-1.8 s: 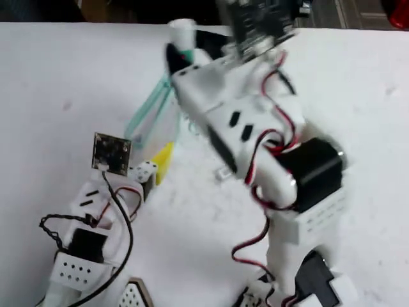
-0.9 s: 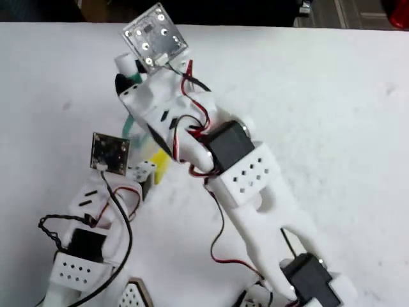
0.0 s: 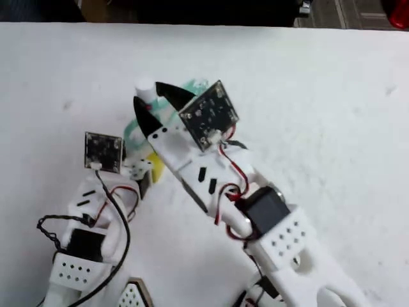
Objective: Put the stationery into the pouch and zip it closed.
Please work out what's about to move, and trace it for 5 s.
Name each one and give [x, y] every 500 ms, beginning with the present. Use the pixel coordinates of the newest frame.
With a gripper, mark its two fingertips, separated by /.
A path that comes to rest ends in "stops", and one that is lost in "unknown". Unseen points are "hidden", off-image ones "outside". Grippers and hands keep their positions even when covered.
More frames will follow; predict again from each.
translucent teal zipper pouch: [162, 127] [156, 122] [153, 121] [151, 119] [150, 119] [150, 119] [150, 119] [152, 120] stops
small white eraser: hidden hidden hidden [231, 168] [232, 169] [231, 154] [228, 111] [204, 70] [170, 54] [144, 74] [141, 92]
left gripper: [132, 135]/[164, 141] [128, 134]/[162, 139] [126, 132]/[160, 137] [123, 132]/[159, 135] [123, 131]/[158, 134] [123, 131]/[158, 134] [123, 131]/[158, 134] [126, 132]/[161, 135] stops
right gripper: [135, 96]/[156, 82] [132, 98]/[151, 86] [195, 94]/[214, 90] [231, 114]/[251, 112] [227, 153]/[249, 150] [227, 145]/[244, 146] [226, 107]/[240, 105] [196, 65]/[212, 60] [156, 49]/[174, 41] [131, 71]/[147, 63] [130, 90]/[144, 81]

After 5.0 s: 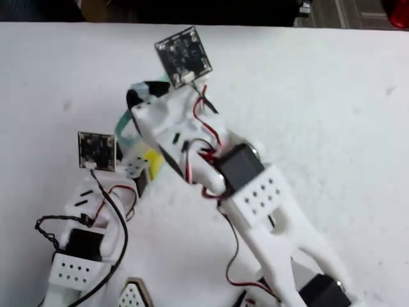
translucent teal zipper pouch: [153, 122] [157, 123] [161, 125] [164, 127] [160, 123] [153, 119] [151, 120] [160, 125] stops
left gripper: [128, 133]/[163, 138] [133, 134]/[167, 139] [138, 135]/[171, 141] [143, 136]/[175, 143] [143, 135]/[168, 140] [142, 134]/[161, 138] [143, 134]/[160, 138] [156, 137]/[167, 141] stops
right gripper: [130, 90]/[144, 81] [152, 97]/[168, 86] [174, 104]/[192, 91] [197, 111]/[216, 96] [187, 90]/[201, 77] [164, 72]/[176, 60] [144, 58]/[183, 25] [190, 72]/[226, 52] [185, 103]/[212, 85] [180, 134]/[198, 118] [156, 112]/[173, 91]

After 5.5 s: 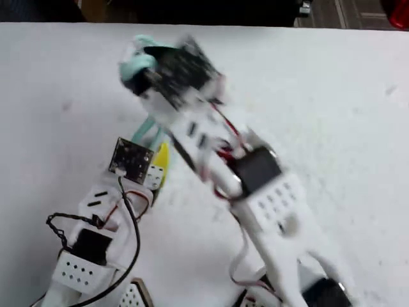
translucent teal zipper pouch: [157, 122] [157, 124] [161, 127] [162, 125] [171, 121] [189, 112] [214, 116] [230, 132] [223, 131] [211, 133] [204, 137]
left gripper: [156, 137]/[167, 141] [156, 137]/[167, 141] [156, 137]/[167, 141] [151, 138]/[174, 147] [139, 145]/[175, 165] [118, 134]/[157, 155] [125, 122]/[168, 148] [155, 123]/[189, 157] [144, 128]/[180, 161] [134, 130]/[175, 155] [151, 130]/[183, 152]
right gripper: [128, 77]/[144, 49] [124, 59]/[149, 44] [152, 69]/[194, 52] [157, 102]/[188, 91] [169, 100]/[183, 92] [184, 99]/[191, 92] [208, 115]/[212, 107] [223, 135]/[225, 126] [218, 135]/[219, 126] [207, 140]/[207, 130] [200, 146]/[198, 136]

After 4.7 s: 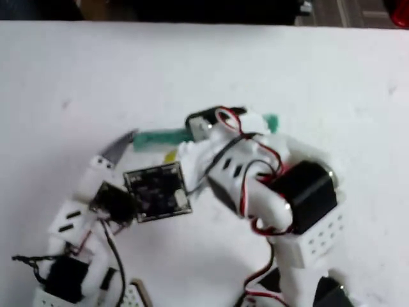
translucent teal zipper pouch: [207, 138] [202, 137] [192, 127] [184, 120] [178, 118] [175, 116] [169, 112] [169, 117] [170, 129] [173, 131] [176, 129]
left gripper: [138, 130]/[178, 151] [160, 130]/[187, 153] [176, 131]/[188, 144] [172, 132]/[180, 137] [162, 131]/[173, 136] [161, 132]/[172, 135] [157, 132]/[168, 133] [156, 128]/[182, 140] [162, 132]/[179, 138] [164, 136]/[175, 138] [165, 137]/[176, 141]
right gripper: [203, 146]/[203, 136] [198, 146]/[195, 136] [192, 143]/[190, 132] [187, 143]/[191, 106] [182, 142]/[197, 77] [179, 126]/[203, 93] [176, 109]/[190, 97] [180, 117]/[191, 108] [181, 123]/[191, 111] [182, 108]/[192, 97] [190, 104]/[200, 95]

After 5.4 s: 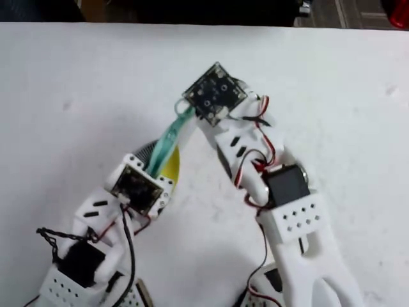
translucent teal zipper pouch: [179, 129] [183, 129] [186, 130] [190, 130] [186, 136] [184, 135] [183, 134] [182, 132] [182, 132] [181, 133] [190, 140]
left gripper: [166, 138]/[177, 143] [168, 139]/[179, 144] [170, 141]/[181, 146] [173, 142]/[183, 148] [169, 149]/[180, 155] [167, 151]/[178, 156] [165, 150]/[177, 154] [164, 150]/[176, 153] [164, 150]/[176, 153] [165, 149]/[175, 153] [152, 145]/[169, 150]
right gripper: [197, 100]/[206, 93] [212, 93]/[221, 87] [227, 86]/[235, 81] [242, 79]/[250, 75] [254, 82]/[262, 79] [255, 107]/[271, 102] [253, 137]/[279, 130] [237, 133]/[272, 128] [196, 104]/[236, 100] [167, 113]/[207, 105] [191, 117]/[220, 110]

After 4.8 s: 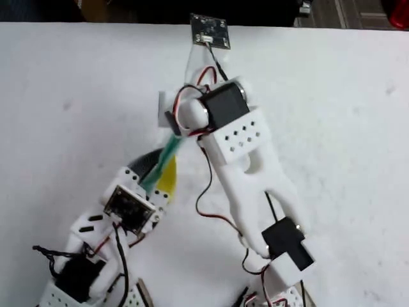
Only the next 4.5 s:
translucent teal zipper pouch: [181, 135] [203, 147] [214, 155] [208, 158] [205, 161] stops
green and white glue stick: hidden hidden [195, 143] [190, 145] [187, 146] stops
small white eraser: hidden hidden [219, 136] [214, 141] stops
brown pen: hidden hidden [194, 152] [187, 153] [183, 154] stops
white pen: hidden hidden [189, 158] [182, 159] [178, 160] stops
left gripper: [166, 148]/[175, 152] [133, 141]/[160, 148] [113, 139]/[149, 148] [114, 145]/[146, 154] [106, 141]/[130, 148] [76, 132]/[86, 134] [50, 141]/[55, 142] [60, 159]/[64, 160] [81, 183]/[86, 184] [102, 207]/[107, 208]
right gripper: [167, 117]/[204, 109] [227, 116]/[245, 112] [261, 119]/[271, 118] [259, 127]/[272, 126] [272, 118]/[286, 116] [304, 122]/[315, 121] [308, 178]/[315, 176] [289, 204]/[295, 201] [281, 210]/[288, 208] [274, 216]/[281, 214]

